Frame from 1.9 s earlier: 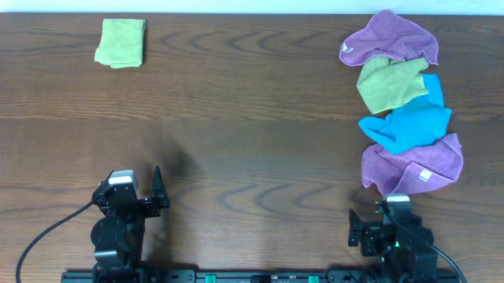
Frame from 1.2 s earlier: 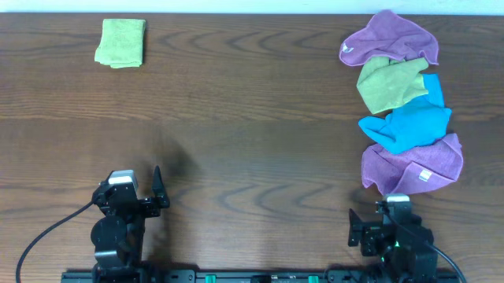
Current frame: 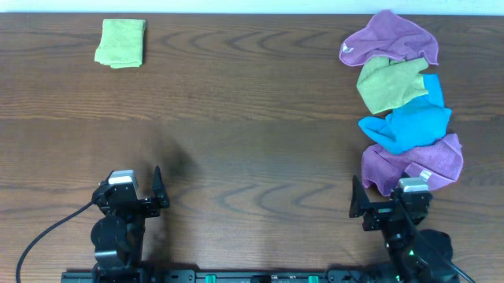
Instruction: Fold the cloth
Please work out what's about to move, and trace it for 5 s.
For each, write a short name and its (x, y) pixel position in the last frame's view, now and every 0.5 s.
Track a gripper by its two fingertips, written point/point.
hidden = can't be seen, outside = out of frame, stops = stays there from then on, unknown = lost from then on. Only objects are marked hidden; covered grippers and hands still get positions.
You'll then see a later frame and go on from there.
purple cloth: (412, 165) (412, 165) (412, 165) (412, 165) (412, 165) (412, 165) (412, 165) (412, 165) (412, 165) (410, 164) (406, 151)
robot's right gripper: (354, 177)/(399, 173) (357, 165)/(396, 172) (375, 161)/(413, 180) (388, 168)/(422, 189) (403, 162)/(426, 180) (407, 166)/(422, 177) (412, 160)/(429, 170) (406, 161)/(424, 170) (412, 171)/(412, 171) (414, 174)/(414, 174) (434, 124)/(434, 124)

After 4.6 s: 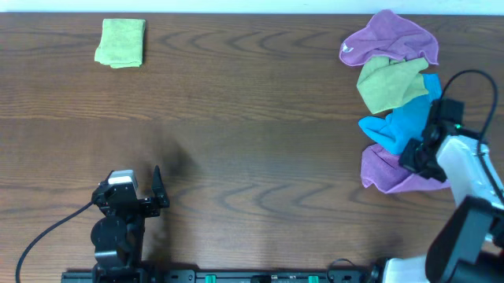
purple cloth: (409, 164) (406, 148) (291, 134) (276, 124) (232, 49) (238, 68) (244, 88) (252, 102) (260, 108) (280, 119) (283, 119)
robot's right gripper: (419, 168)/(419, 168) (415, 108)/(415, 108) (279, 74)/(279, 74) (271, 53)/(271, 53) (228, 18)/(228, 18) (291, 77)/(325, 83) (279, 89)/(279, 89) (280, 110)/(280, 110) (295, 122)/(295, 122) (322, 144)/(322, 144) (320, 128)/(323, 128)

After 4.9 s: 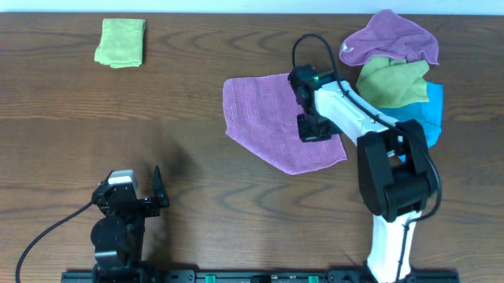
robot's left gripper: (116, 172)/(157, 168) (115, 173)/(155, 168) (128, 168)/(166, 165) (157, 162)/(183, 165) (180, 129)/(203, 125) (220, 65)/(244, 66) (222, 77)/(246, 79) (226, 83)/(249, 85) (222, 90)/(246, 91) (236, 104)/(259, 101) (231, 93)/(252, 85)
robot's right gripper: (322, 138)/(322, 138) (313, 97)/(347, 94) (343, 154)/(384, 146) (351, 170)/(393, 160) (339, 141)/(382, 131) (342, 131)/(386, 122) stops

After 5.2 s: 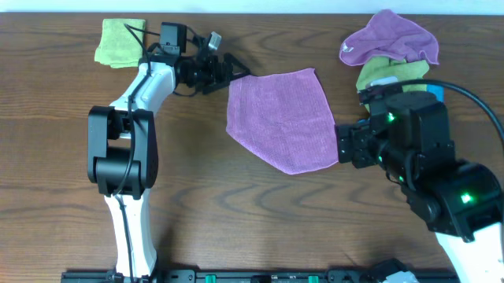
purple cloth: (284, 119) (283, 119) (283, 119) (283, 119) (283, 119) (268, 114) (222, 99) (210, 89) (227, 84) (219, 66) (219, 77)
robot's left gripper: (231, 80)/(249, 72) (226, 87)/(246, 79) (216, 103)/(241, 100) (163, 97)/(201, 101) (152, 184)/(189, 178) (152, 189)/(188, 182) (141, 187)/(180, 178) (139, 186)/(177, 177) (139, 183)/(177, 174) stops
robot's right gripper: (336, 127)/(380, 117) (334, 125)/(377, 115) (331, 134)/(363, 129) (322, 169)/(348, 167) (326, 164)/(349, 168) (328, 154)/(328, 154) (241, 75)/(241, 75) (245, 93)/(245, 93) (232, 46)/(232, 46) (213, 29)/(213, 29) (238, 102)/(269, 94)

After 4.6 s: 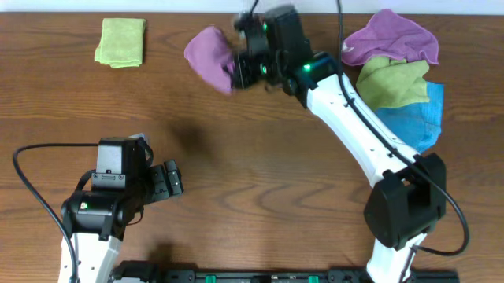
purple cloth: (214, 60) (220, 83) (223, 93) (227, 91) (246, 88) (273, 83) (299, 86) (300, 88) (300, 90) stops
robot's left gripper: (141, 183)/(179, 174) (141, 179)/(179, 170) (141, 179)/(179, 169) (141, 180)/(179, 169) (141, 176)/(179, 166) (158, 158)/(192, 148) (164, 153)/(196, 144) (164, 151)/(197, 141) (164, 151)/(197, 141) (164, 151)/(197, 141) (132, 149)/(164, 133)
robot's right gripper: (225, 75)/(228, 74) (250, 81)/(258, 78) (252, 93)/(252, 93) (251, 91)/(251, 91) (308, 80)/(308, 80) (320, 83)/(320, 83) (350, 90)/(350, 90) (347, 93)/(364, 93) (323, 63)/(340, 62) (305, 78)/(305, 78) (269, 88)/(269, 88)

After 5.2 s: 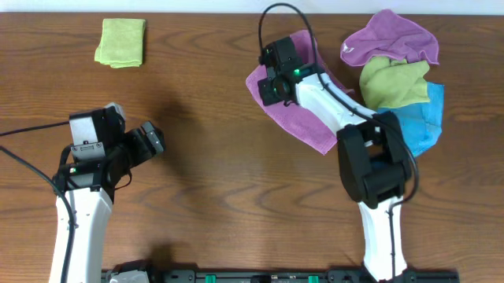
purple cloth: (302, 92) (284, 103) (255, 119) (255, 120) (255, 120) (255, 120) (261, 122) (264, 125) stops
robot's left gripper: (129, 149)/(161, 133) (129, 149)/(161, 133) (125, 150)/(156, 133) (125, 147)/(157, 132) (165, 127)/(187, 118) (186, 118)/(204, 112) (217, 133)/(231, 126) (218, 151)/(231, 139) (208, 164)/(227, 150) (188, 167)/(214, 156) (186, 159)/(212, 150)
robot's right gripper: (269, 92)/(269, 92) (234, 114)/(234, 114) (209, 139)/(209, 139) (214, 102)/(214, 102) (268, 105)/(296, 87) (283, 106)/(316, 86) (284, 106)/(316, 85) (288, 102)/(320, 82) (288, 101)/(320, 80) (353, 100)/(378, 97) (316, 164)/(333, 165)

